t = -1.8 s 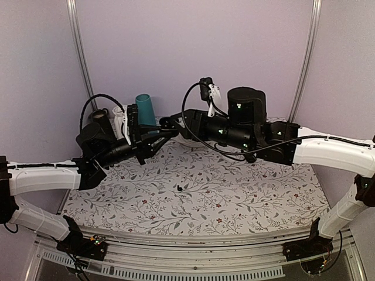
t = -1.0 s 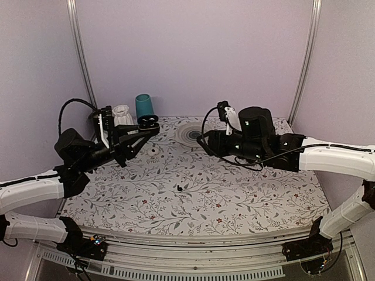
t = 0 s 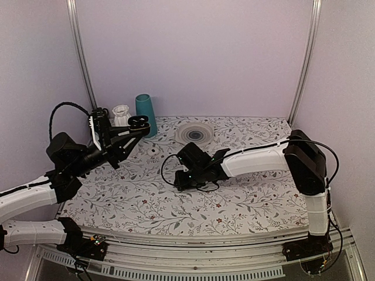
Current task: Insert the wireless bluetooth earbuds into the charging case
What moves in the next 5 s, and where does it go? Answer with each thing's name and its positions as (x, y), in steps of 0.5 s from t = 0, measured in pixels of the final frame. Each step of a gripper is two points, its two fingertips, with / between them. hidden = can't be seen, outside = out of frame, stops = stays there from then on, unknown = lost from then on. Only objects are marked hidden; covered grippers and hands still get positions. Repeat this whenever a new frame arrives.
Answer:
black earbud: (179, 188) (179, 190) hidden hidden hidden hidden (203, 201) (190, 199) (192, 199) (197, 198) (205, 196)
robot's right gripper: (175, 184)/(184, 183) (175, 186)/(183, 185) (176, 188)/(183, 186) (178, 191)/(182, 189) (191, 195)/(195, 193) (203, 204)/(214, 199) (199, 196)/(210, 196) (186, 199)/(195, 199) (190, 199)/(200, 199) (198, 196)/(207, 197) (207, 196)/(217, 197)

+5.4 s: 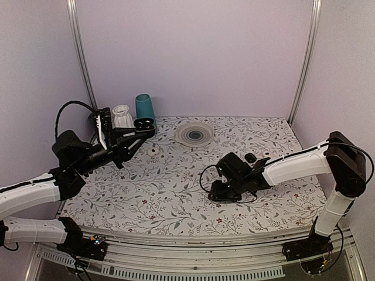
black charging case: (144, 125) (142, 124) (142, 123) (142, 123) (143, 125) (144, 125) (144, 125) (145, 126) (147, 127) (149, 128) (154, 132)
robot's left gripper: (144, 130)/(146, 135) (142, 129)/(144, 133) (141, 128)/(143, 133) (141, 128)/(143, 133) (143, 129)/(145, 134) (144, 130)/(146, 135) (144, 130)/(146, 135) (144, 130)/(146, 135) (145, 131)/(147, 135) (146, 132)/(148, 136) (152, 136)/(154, 140)
robot's right gripper: (210, 196)/(219, 197) (206, 191)/(214, 193) (205, 187)/(212, 188) (206, 188)/(212, 187) (205, 189)/(210, 189) (206, 189)/(211, 189) (205, 190)/(210, 190) (204, 190)/(209, 190) (204, 191)/(210, 191) (206, 192)/(209, 192) (208, 190)/(211, 190)

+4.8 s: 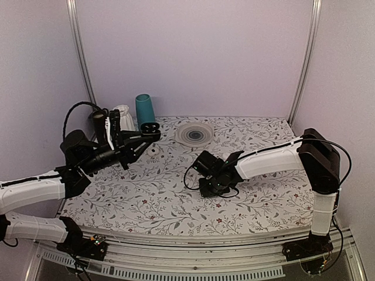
black charging case: (151, 129) (160, 139) (170, 144) (177, 146) (182, 148) (183, 150) stops
robot's left gripper: (150, 134)/(152, 138) (159, 144)/(161, 147) (169, 150)/(169, 154) (176, 153)/(176, 156) (179, 153)/(179, 155) (181, 154)/(181, 156) stops
robot's right gripper: (206, 192)/(209, 191) (211, 179)/(214, 178) (211, 156)/(214, 155) (206, 145)/(209, 144) (199, 146)/(202, 144) (195, 146)/(198, 144) (193, 149)/(196, 147) (193, 149)/(196, 146) (193, 148)/(195, 146) (190, 149)/(192, 146) (189, 149)/(191, 147)

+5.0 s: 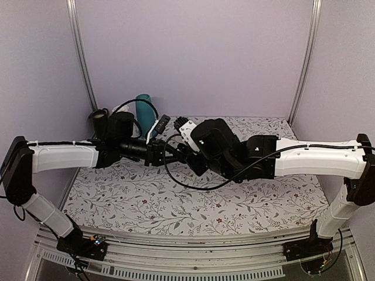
black charging case: (184, 151) (184, 152) (184, 152) (184, 151) (185, 147) (184, 144) (183, 142) (182, 141) (182, 140) (182, 138) (184, 135)
robot's left gripper: (181, 155)/(181, 157) (181, 156)/(181, 158) (181, 156)/(181, 158) (181, 155)/(181, 157) (182, 152)/(182, 154) (181, 148)/(182, 150) (181, 147)/(181, 149) (181, 145)/(181, 148) (180, 146)/(180, 148) (179, 144)/(179, 146) (183, 141)/(183, 144)
robot's right gripper: (189, 149)/(191, 147) (190, 151)/(193, 149) (189, 152)/(191, 150) (188, 152)/(191, 150) (184, 148)/(188, 145) (181, 149)/(185, 145) (182, 147)/(187, 144) (184, 145)/(188, 142) (183, 144)/(188, 142) (183, 142)/(187, 140) (188, 138)/(192, 136)

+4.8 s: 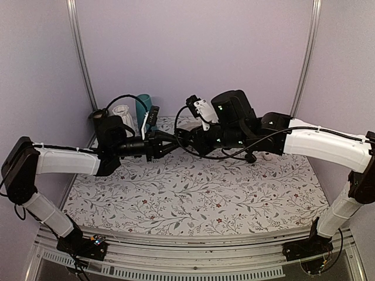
black charging case: (183, 136) (186, 133) (188, 131) (189, 129) (188, 130) (184, 132) (181, 132) (181, 134) (183, 137) (185, 138) (185, 139)
black earbud: hidden hidden (191, 130) (192, 128) (191, 129) (187, 131) (184, 131) (184, 133) (186, 136) (188, 138) (188, 139)
robot's left gripper: (181, 141)/(181, 144) (186, 139)/(186, 141) (189, 136)/(189, 138) (189, 135)/(189, 137) (187, 134)/(187, 137) (183, 139)/(183, 143) (180, 137)/(181, 142) (181, 138)/(181, 144) (183, 142)/(183, 146) stops
robot's right gripper: (186, 138)/(190, 137) (191, 134)/(195, 133) (196, 129)/(200, 129) (197, 129)/(201, 128) (202, 123)/(205, 122) (199, 124)/(203, 123) (193, 128)/(197, 127) (187, 131)/(191, 130) (182, 135)/(188, 131) (185, 136)/(190, 133) (185, 139)/(190, 136)

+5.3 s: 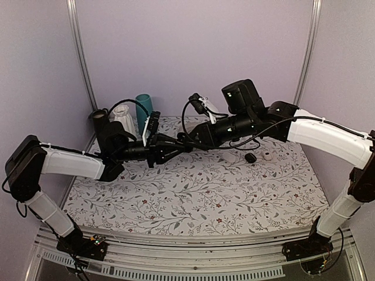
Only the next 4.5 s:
black charging case: (185, 140) (185, 140) (185, 140) (183, 140) (184, 141) (184, 145) (184, 148) (184, 153) (185, 160) (185, 160)
black earbud: (188, 139) (188, 139) (188, 140) (186, 139) (187, 141) (187, 145) (187, 148) (187, 153) (188, 161) (187, 161)
robot's left gripper: (184, 145)/(184, 149) (184, 145)/(184, 148) (184, 145)/(183, 149) (183, 144)/(183, 148) (183, 145)/(183, 150) (182, 150)/(182, 155) (182, 152)/(182, 158) (181, 156)/(182, 162) (182, 164)/(183, 170) (182, 163)/(183, 169)
robot's right gripper: (185, 142)/(190, 140) (186, 141)/(189, 140) (187, 140)/(189, 140) (188, 138)/(190, 138) (190, 141)/(192, 141) (192, 147)/(194, 147) (191, 152)/(193, 152) (194, 158)/(196, 158) (194, 162)/(196, 161) (195, 166)/(197, 165)

